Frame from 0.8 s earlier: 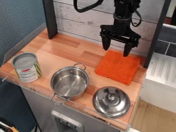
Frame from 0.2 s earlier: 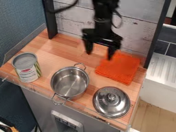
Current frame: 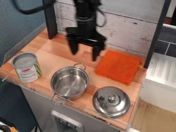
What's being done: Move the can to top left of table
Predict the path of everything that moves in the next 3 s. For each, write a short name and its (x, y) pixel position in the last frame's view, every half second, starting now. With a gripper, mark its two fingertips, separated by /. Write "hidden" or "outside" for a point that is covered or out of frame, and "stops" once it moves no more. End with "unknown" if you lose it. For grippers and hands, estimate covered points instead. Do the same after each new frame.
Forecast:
green and white can: (27, 68) (27, 68) (27, 68) (27, 68) (39, 62) (52, 53) (56, 46)
black robot gripper: (74, 54)/(94, 61) (32, 64)/(48, 74) (0, 72)/(9, 82) (2, 75)/(16, 84) (18, 69)/(33, 77) (36, 60)/(50, 67) (42, 53)/(56, 59)

